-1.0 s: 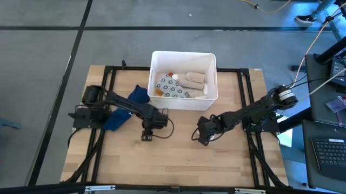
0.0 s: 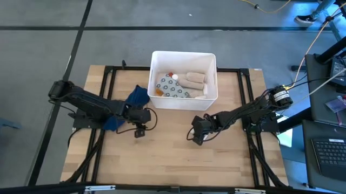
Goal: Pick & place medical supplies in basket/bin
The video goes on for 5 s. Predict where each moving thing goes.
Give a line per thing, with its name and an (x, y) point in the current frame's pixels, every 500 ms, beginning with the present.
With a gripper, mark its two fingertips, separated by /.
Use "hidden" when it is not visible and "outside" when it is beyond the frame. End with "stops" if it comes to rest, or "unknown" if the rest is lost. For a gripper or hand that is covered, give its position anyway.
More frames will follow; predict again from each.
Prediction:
small white bottle: (199, 134) (187, 130) (174, 87) (168, 69) hidden hidden (165, 73) stops
robot's left gripper: (147, 121)/(148, 128) (147, 118)/(147, 126) (145, 115)/(145, 122) (141, 107)/(140, 115) (141, 104)/(140, 112) (141, 103)/(141, 111) (142, 106)/(141, 114) (136, 100)/(136, 108) (136, 101)/(136, 108) (137, 98)/(137, 105) (136, 97)/(138, 104)
robot's right gripper: (193, 134)/(196, 129) (183, 135)/(185, 128) (167, 101)/(168, 91) (166, 68)/(168, 61) (166, 73)/(167, 66) (167, 74)/(169, 64) (174, 93)/(175, 80) (207, 129)/(201, 115) (217, 131)/(210, 118) (221, 132)/(214, 119) (218, 118)/(217, 105)

